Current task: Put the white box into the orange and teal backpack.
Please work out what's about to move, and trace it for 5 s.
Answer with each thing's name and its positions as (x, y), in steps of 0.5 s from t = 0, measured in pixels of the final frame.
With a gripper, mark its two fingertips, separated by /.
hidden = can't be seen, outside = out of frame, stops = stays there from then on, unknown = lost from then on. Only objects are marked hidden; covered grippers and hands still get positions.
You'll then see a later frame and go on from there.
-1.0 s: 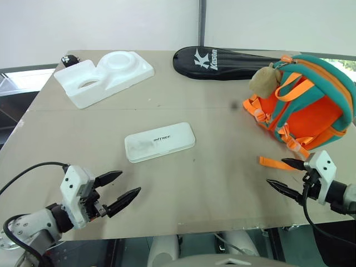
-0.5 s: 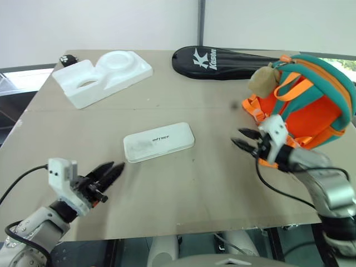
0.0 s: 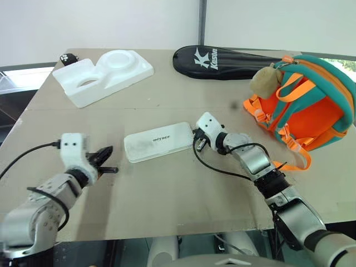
white flat box: (160, 142) (167, 149) (182, 154) (184, 154) (175, 150) (171, 138) (165, 124) (160, 110) (99, 84) (131, 84) (182, 96)
orange and teal backpack: (305, 102) (305, 102) (305, 102) (305, 102) (305, 102) (300, 100) (293, 97) (286, 95) (240, 101) (246, 110) (251, 112)
beige plush keychain: (265, 82) (265, 82) (265, 82) (265, 82) (265, 82) (260, 77) (255, 72) (250, 67) (193, 91) (199, 110) (209, 117)
left gripper: (111, 147)/(113, 146) (123, 149)/(130, 152) (128, 152)/(141, 158) (156, 157)/(162, 155) (165, 153)/(169, 150) (161, 142)/(164, 139) (157, 129)/(159, 126) (152, 116)/(155, 113) (96, 93)/(98, 90) (128, 96)/(131, 95) (174, 107)/(178, 110)
right gripper: (192, 131)/(192, 133) (208, 139)/(207, 142) (232, 148)/(230, 150) (217, 145)/(216, 147) (212, 142)/(211, 145) (225, 124)/(223, 125) (238, 101)/(234, 100) (251, 77)/(246, 75) (221, 104)/(215, 104) (235, 131)/(229, 132) (242, 130)/(236, 131)

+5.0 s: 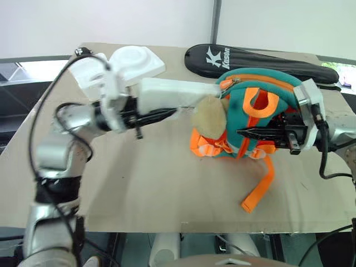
orange and teal backpack: (251, 112) (253, 112) (204, 113) (190, 111) (195, 108) (208, 97) (221, 86) (227, 81) (230, 80) (229, 81) (238, 80)
beige plush keychain: (209, 117) (205, 121) (175, 139) (183, 141) (201, 125) (197, 109) (194, 93) (188, 84) (174, 75) (171, 115) (179, 111)
left gripper: (174, 107)/(178, 110) (233, 96)/(235, 98) (177, 108)/(182, 110) (167, 115)/(172, 119) (171, 113)/(176, 112) (177, 101)/(182, 99) (182, 89)/(188, 87) (182, 77)/(187, 74) (164, 68)/(167, 65) (162, 110)/(165, 109) (168, 107)/(173, 106)
right gripper: (242, 130)/(236, 131) (238, 127)/(232, 129) (234, 121)/(230, 125) (231, 101)/(227, 104) (236, 82)/(233, 84) (239, 80)/(236, 82) (242, 79)/(238, 79) (248, 78)/(244, 78) (260, 70)/(257, 71) (266, 71)/(263, 73) (270, 80)/(266, 82)

